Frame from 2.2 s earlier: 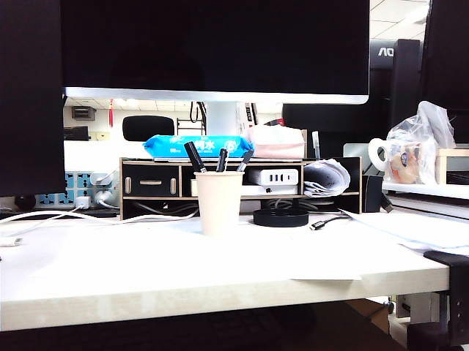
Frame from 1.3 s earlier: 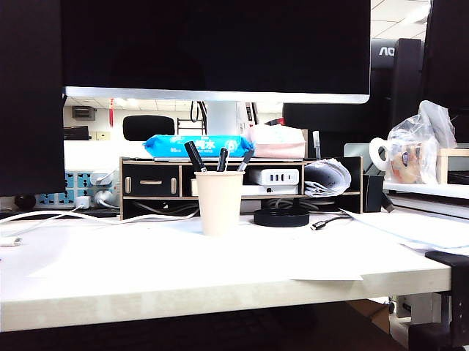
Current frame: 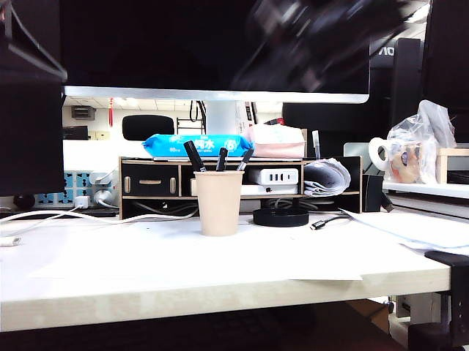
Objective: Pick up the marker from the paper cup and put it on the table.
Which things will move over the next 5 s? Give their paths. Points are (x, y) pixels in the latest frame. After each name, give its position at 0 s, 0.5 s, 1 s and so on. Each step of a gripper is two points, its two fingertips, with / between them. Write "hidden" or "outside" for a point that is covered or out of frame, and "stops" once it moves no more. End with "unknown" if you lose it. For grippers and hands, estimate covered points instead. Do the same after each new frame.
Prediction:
black marker: (208, 186) (208, 186) (208, 186) (208, 186) (208, 186) (208, 186) (208, 186) (208, 186) (209, 185) (210, 181) (210, 168)
robot's left gripper: (63, 75)/(63, 75) (64, 81)/(64, 81) (72, 93)/(72, 93) (89, 125)/(89, 125) stops
robot's right gripper: (234, 83)/(234, 83) (186, 123)/(192, 123) (184, 122)/(194, 120) (183, 141)/(195, 138) (184, 140)/(197, 136) (181, 143)/(194, 140) (180, 149)/(193, 146) (182, 149)/(193, 146) (184, 149)/(192, 147) (186, 144)/(191, 143) (187, 132)/(193, 131)

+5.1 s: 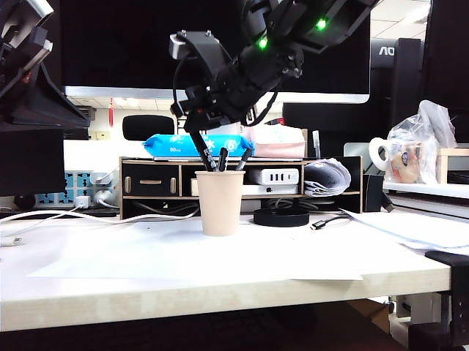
black marker: (210, 167) (205, 141) (193, 118) (177, 142) (171, 164) (179, 181) (186, 197) (199, 211) (204, 218) (200, 217) (197, 222)
white paper sheet: (205, 252) (205, 252) (205, 252) (205, 252) (205, 252) (205, 252) (205, 252) (209, 252) (213, 252) stops
robot's left gripper: (89, 123)/(89, 123) (89, 123)/(89, 123) (86, 125)/(86, 125) (78, 129)/(78, 129) (76, 138)/(76, 138) (75, 139)/(75, 139) (57, 155)/(57, 155) stops
robot's right gripper: (187, 130)/(193, 129) (188, 107)/(194, 106) (176, 76)/(183, 77) (146, 97)/(153, 99) (141, 127)/(148, 128) (142, 135)/(147, 137) (143, 159)/(148, 161) (157, 184)/(162, 184) (163, 204)/(168, 203) (153, 197)/(159, 196) (151, 195)/(159, 193)

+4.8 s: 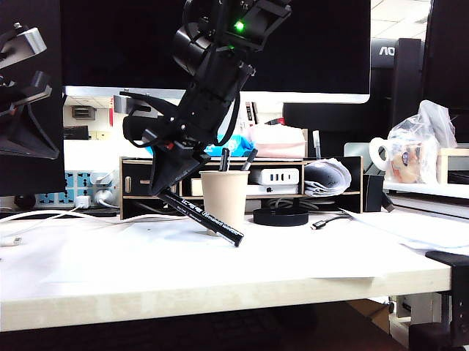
black marker: (198, 216) (195, 233) stops
robot's left gripper: (57, 155)/(57, 155) (57, 155)/(57, 155) (57, 155)/(57, 155) (44, 63)/(44, 63) outside outside outside outside outside outside outside
robot's right gripper: (152, 195)/(158, 193) (151, 194)/(158, 193) (147, 192)/(155, 190) (142, 98)/(142, 98) (196, 1)/(196, 2) outside outside stops

